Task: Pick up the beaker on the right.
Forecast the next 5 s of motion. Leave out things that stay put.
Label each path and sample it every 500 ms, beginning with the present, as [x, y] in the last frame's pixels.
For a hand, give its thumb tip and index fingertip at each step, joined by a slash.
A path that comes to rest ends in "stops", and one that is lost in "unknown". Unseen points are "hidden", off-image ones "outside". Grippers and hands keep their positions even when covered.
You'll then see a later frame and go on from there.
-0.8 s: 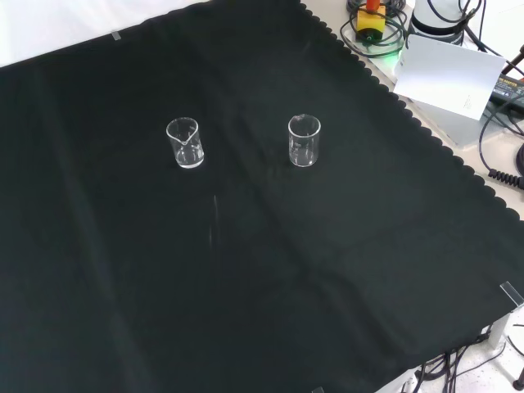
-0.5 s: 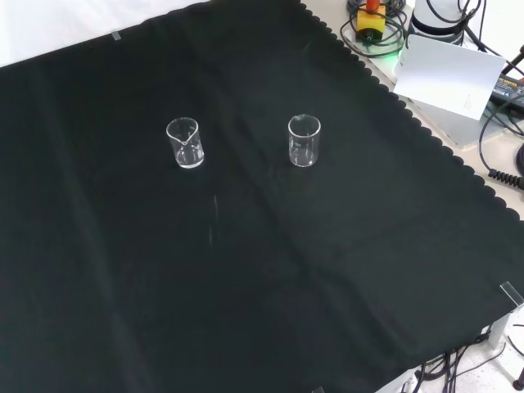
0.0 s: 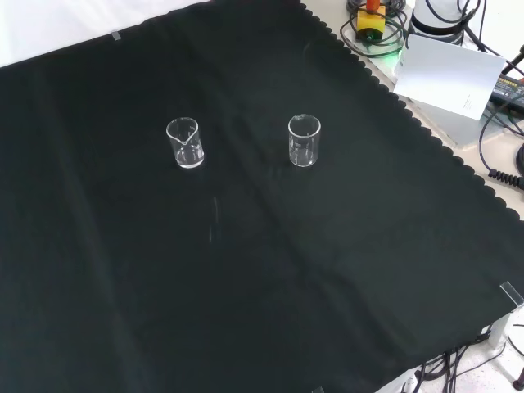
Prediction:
white and black robot hand: outside outside outside [232, 56]/[177, 43] [228, 80]/[167, 68] [215, 95]/[156, 84] [213, 99]/[154, 91] [217, 106]/[158, 101] [216, 119]/[157, 115] [209, 125]/[152, 120] [209, 131]/[152, 127]

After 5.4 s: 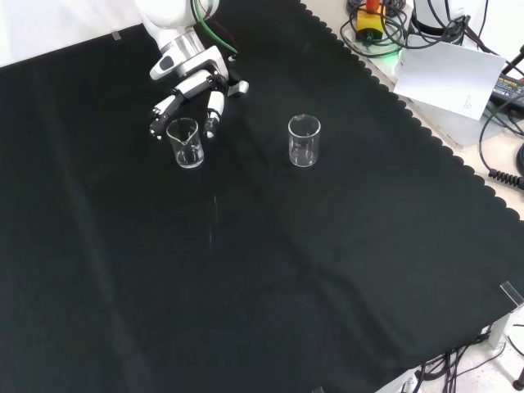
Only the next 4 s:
clear glass beaker: [186, 143] [186, 143] [186, 143] [186, 144] [187, 145] [187, 146] [190, 145] [186, 126] [187, 92]
white and black robot hand: [210, 136]/[154, 133] [206, 138]/[151, 135] [206, 142]/[154, 140] [206, 144]/[154, 144] [207, 147]/[155, 146] [207, 149]/[158, 148] [209, 148]/[164, 146] [205, 130]/[159, 124] [209, 99]/[159, 90]

